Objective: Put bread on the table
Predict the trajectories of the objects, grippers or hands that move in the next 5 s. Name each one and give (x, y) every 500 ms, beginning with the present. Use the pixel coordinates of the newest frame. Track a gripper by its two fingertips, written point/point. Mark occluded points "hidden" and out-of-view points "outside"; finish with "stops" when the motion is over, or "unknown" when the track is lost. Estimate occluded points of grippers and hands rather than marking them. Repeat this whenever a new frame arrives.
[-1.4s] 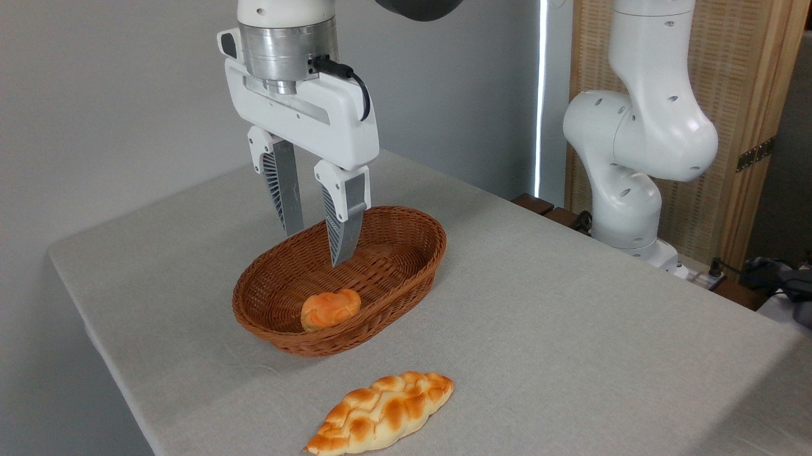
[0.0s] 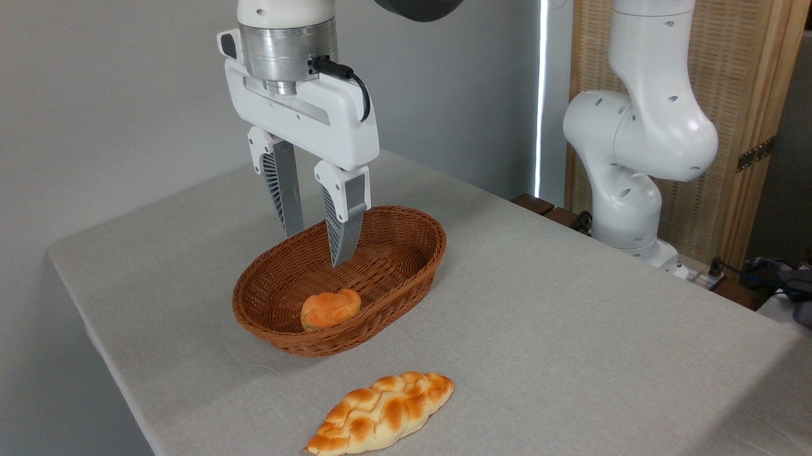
robot gripper: (294, 238)/(340, 265) (295, 240)/(336, 267) (294, 254)/(329, 284) (297, 270)/(327, 301) (302, 282)/(329, 313) (308, 294)/(332, 326) (309, 295)/(332, 326) (311, 296)/(332, 325) (316, 302)/(328, 320) (318, 304)/(325, 315) (313, 298)/(320, 308)

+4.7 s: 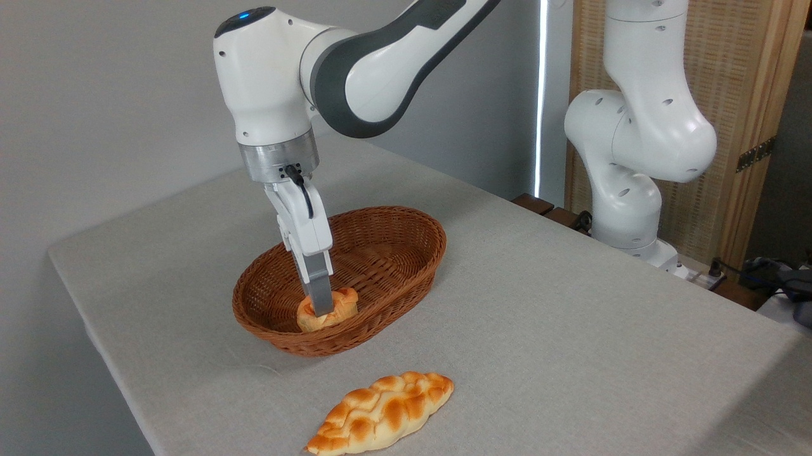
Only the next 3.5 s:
round orange bread roll: (327, 310) (317, 307) (324, 299) (377, 275) (439, 266) (442, 310) (466, 353) (464, 353)
robot gripper: (317, 303)/(324, 313) (311, 295)/(317, 305) (317, 288)/(324, 298) (369, 263)/(375, 273) (431, 252)/(435, 262) (434, 271)/(434, 286) (437, 271)/(435, 300) (394, 255)/(414, 284)

